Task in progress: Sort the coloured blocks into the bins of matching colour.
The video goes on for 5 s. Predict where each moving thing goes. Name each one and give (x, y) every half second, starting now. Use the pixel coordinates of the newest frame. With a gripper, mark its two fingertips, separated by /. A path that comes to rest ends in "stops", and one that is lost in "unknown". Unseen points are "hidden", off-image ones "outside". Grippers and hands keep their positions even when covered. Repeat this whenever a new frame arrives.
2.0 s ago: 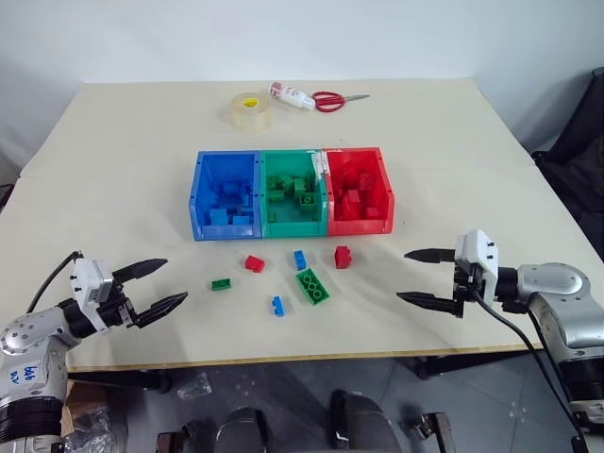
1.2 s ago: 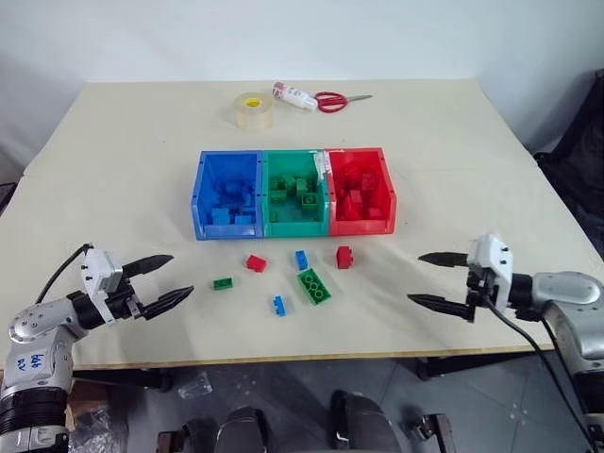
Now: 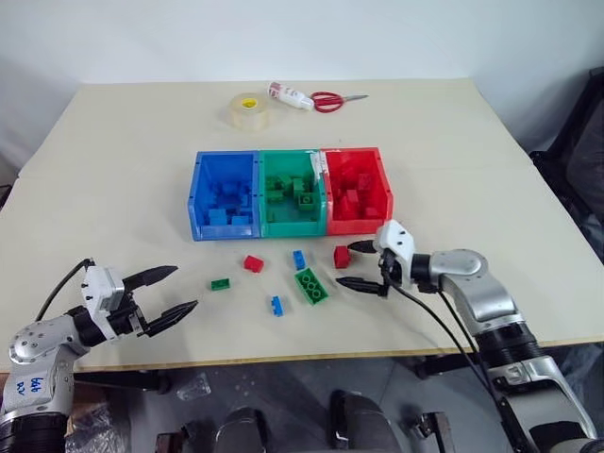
large red block: (343, 257) (344, 257) (348, 234) (347, 219) (345, 205) (345, 205) (345, 205) hidden hidden (345, 205) (345, 205)
large green block: (312, 286) (312, 286) (312, 286) (312, 286) (312, 286) (312, 286) (307, 280) (297, 254) (292, 218) stops
left gripper: (178, 267)/(198, 302) (181, 266)/(203, 300) (183, 262)/(204, 296) (184, 259)/(205, 293) (186, 257)/(207, 291) (187, 260)/(208, 294) (194, 263)/(213, 299) (207, 263)/(221, 303) (217, 259)/(230, 300) (215, 260)/(228, 300) (210, 260)/(224, 299)
right gripper: (347, 246)/(335, 279) (343, 249)/(331, 268) (362, 244)/(351, 268) (380, 252)/(370, 284) (398, 260)/(390, 300) (319, 264)/(311, 303) (311, 272)/(302, 298) (312, 224)/(298, 250) (314, 160)/(291, 193) (366, 257)/(360, 300) (351, 259)/(345, 300)

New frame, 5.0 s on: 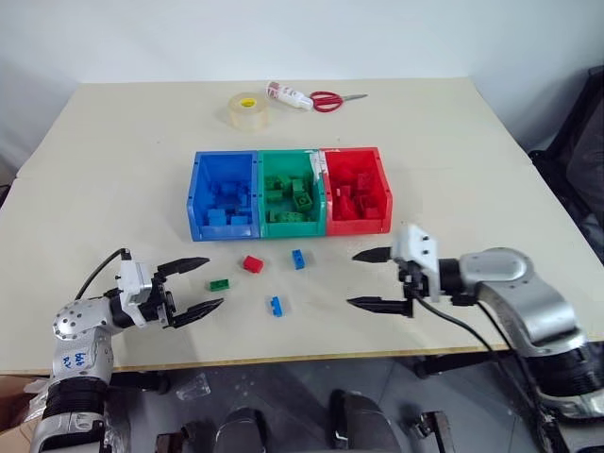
blue block: (299, 260) (299, 259) (298, 257) (290, 247) (244, 210) (221, 195) (221, 195) (229, 194) (231, 193) stops
narrow blue block: (277, 306) (277, 306) (277, 306) (277, 306) (273, 307) (271, 308) (271, 308) (276, 306) (278, 306) (278, 306) (243, 235)
left gripper: (210, 260)/(224, 299) (212, 268)/(227, 310) (209, 269)/(226, 309) (209, 264)/(226, 305) (209, 262)/(226, 303) (209, 263)/(225, 302) (210, 264)/(225, 305) (246, 273)/(260, 319) (272, 284)/(283, 320) (285, 295)/(290, 314) (244, 216)/(263, 235)
right gripper: (351, 259)/(345, 300) (297, 250)/(285, 285) (290, 250)/(279, 276) (280, 237)/(274, 253) (245, 188)/(231, 216) (263, 198)/(253, 237) (361, 268)/(360, 306) (366, 270)/(366, 310) (372, 265)/(370, 308) (378, 260)/(373, 302) (378, 251)/(372, 293)

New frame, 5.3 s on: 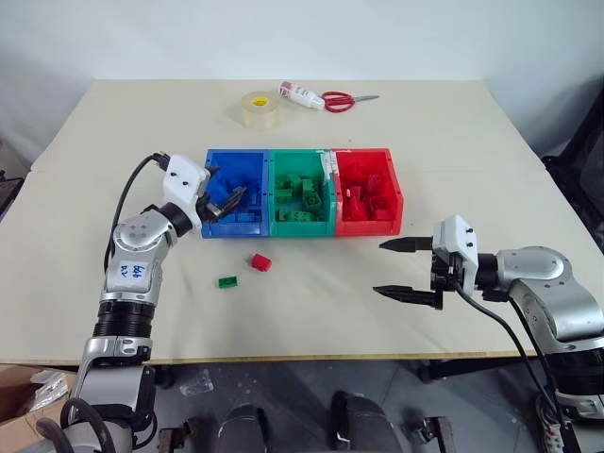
small red block: (261, 262) (257, 263) (259, 263) (261, 262) (262, 265) (283, 246) (314, 213) (346, 181) stops
left gripper: (220, 168)/(246, 188) (204, 208)/(229, 242) (206, 234)/(226, 270) (238, 247)/(255, 282) (265, 254)/(274, 278) (276, 239)/(284, 260) (283, 215)/(292, 245) (290, 191)/(300, 230) (257, 223)/(267, 254) (245, 252)/(251, 272) (238, 272)/(242, 282)
right gripper: (378, 245)/(372, 288) (377, 247)/(372, 290) (373, 247)/(368, 288) (371, 249)/(367, 291) (376, 250)/(368, 293) (380, 248)/(370, 291) (385, 243)/(373, 285) (389, 239)/(376, 280) (380, 240)/(370, 282) (375, 242)/(367, 284) (372, 246)/(365, 288)

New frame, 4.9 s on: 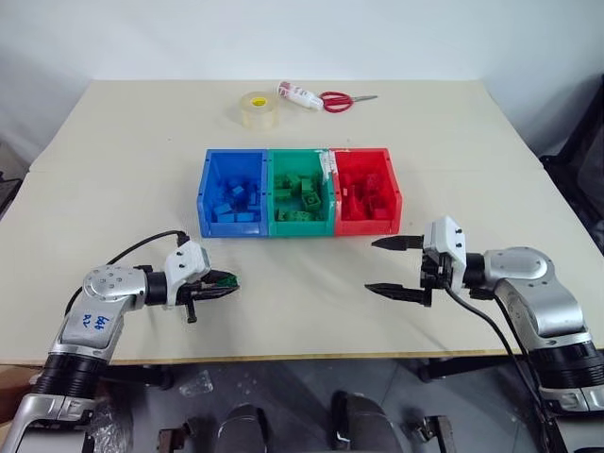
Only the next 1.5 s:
small green block: (227, 281) (251, 255) (277, 228) (292, 206)
left gripper: (235, 276)/(239, 287) (244, 244)/(251, 262) (253, 210)/(263, 236) (253, 188)/(267, 220)
right gripper: (371, 243)/(364, 286) (373, 240)/(365, 282) (375, 233)/(365, 275) (377, 229)/(366, 271)

